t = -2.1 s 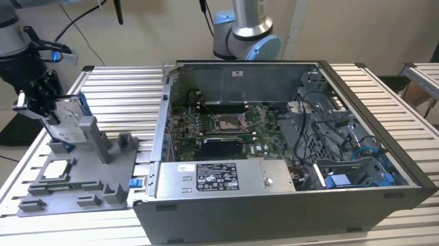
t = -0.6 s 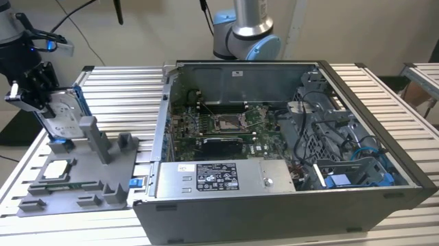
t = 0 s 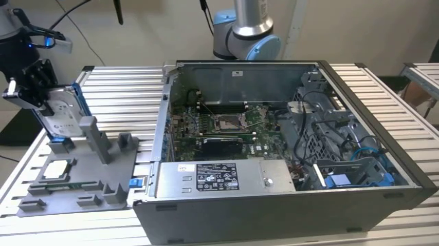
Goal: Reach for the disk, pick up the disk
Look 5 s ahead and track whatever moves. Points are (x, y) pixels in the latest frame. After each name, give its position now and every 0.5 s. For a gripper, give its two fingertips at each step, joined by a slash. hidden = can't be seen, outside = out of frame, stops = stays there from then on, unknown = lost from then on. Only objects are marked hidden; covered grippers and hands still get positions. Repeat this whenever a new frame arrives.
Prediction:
hard disk in blue caddy: (62, 113) (60, 111) (59, 108) (58, 106) (56, 104) (55, 101) (54, 99) (54, 98) (51, 95) (49, 91) (47, 87)
gripper: (56, 118)/(56, 118) (55, 116)/(55, 116) (54, 114)/(54, 114) (52, 111)/(52, 111) (50, 107)/(50, 107) (49, 105)/(49, 105) (49, 105)/(49, 105) (48, 103)/(48, 103) (45, 99)/(45, 99) (43, 96)/(43, 96) (41, 93)/(41, 93)

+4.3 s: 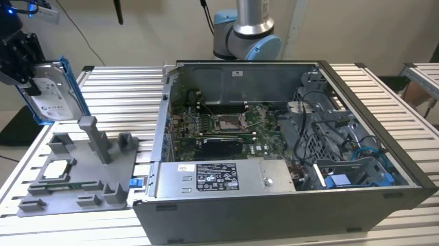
hard disk in blue caddy: (50, 93) (48, 89) (45, 84) (43, 80) (39, 73) (35, 67) (33, 63) (28, 53) (24, 43) (21, 37) (21, 36)
gripper: (44, 97)/(44, 97) (42, 95)/(42, 95) (40, 90)/(40, 90) (36, 84)/(36, 84) (32, 78)/(32, 78) (29, 73)/(29, 73) (28, 69)/(28, 69) (22, 58)/(22, 58) (16, 48)/(16, 48) (13, 43)/(13, 43) (12, 42)/(12, 42)

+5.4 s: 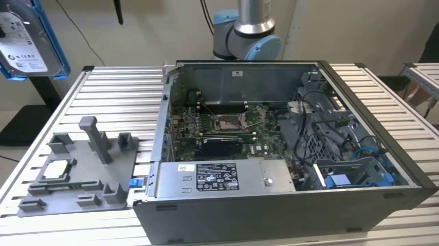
hard disk in blue caddy: (21, 36) (26, 36) (33, 36) (42, 35) (50, 35) (61, 35) (71, 35) (82, 34) (92, 34) (102, 34) (113, 34)
gripper: (14, 42)/(14, 42) (20, 42)/(20, 42) (27, 42)/(27, 42) (37, 41)/(37, 41) (48, 41)/(48, 41) (59, 41)/(59, 41) (71, 40)/(71, 40) (82, 40)/(82, 40) (94, 40)/(94, 40) (105, 40)/(105, 40) (116, 39)/(116, 39)

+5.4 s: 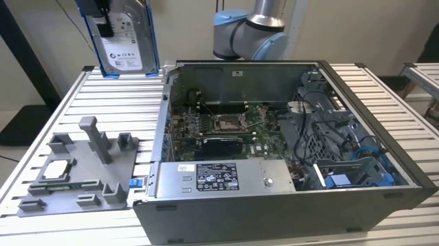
hard disk in blue caddy: (121, 33) (132, 33) (143, 33) (152, 33) (159, 31) (165, 30) (176, 29) (188, 29) (200, 28) (213, 28) (225, 28)
gripper: (125, 39)/(125, 39) (136, 39)/(136, 39) (148, 39)/(148, 39) (157, 38)/(157, 38) (163, 37)/(163, 37) (168, 34)/(168, 34) (179, 34)/(179, 34) (191, 33)/(191, 33) (203, 33)/(203, 33) (215, 33)/(215, 33) (227, 33)/(227, 33)

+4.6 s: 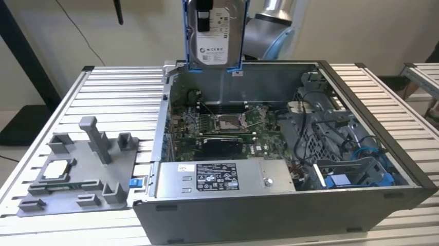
hard disk in blue caddy: (215, 28) (227, 28) (239, 28) (251, 28) (262, 28) (274, 27) (285, 27) (297, 27) (308, 27) (318, 27) (327, 27)
gripper: (217, 33)/(217, 33) (229, 32)/(229, 32) (241, 32)/(241, 32) (252, 32)/(252, 32) (263, 32)/(263, 32) (274, 32)/(274, 32) (285, 31)/(285, 31) (296, 31)/(296, 31) (306, 31)/(306, 31) (317, 31)/(317, 31) (327, 30)/(327, 30)

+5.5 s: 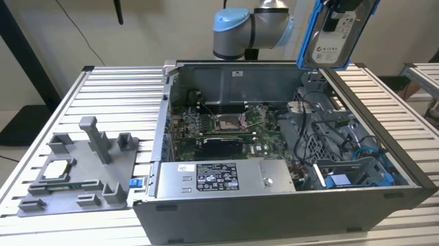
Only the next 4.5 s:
hard disk in blue caddy: (337, 27) (337, 27) (338, 28) (340, 29) (343, 30) (347, 32) (351, 35) (355, 37) (358, 40) (361, 43)
gripper: (334, 30)/(334, 30) (334, 30)/(334, 30) (335, 31)/(335, 31) (337, 33)/(337, 33) (340, 33)/(340, 33) (343, 35)/(343, 35) (346, 38)/(346, 38) (350, 41)/(350, 41) (354, 45)/(354, 45) (356, 48)/(356, 48)

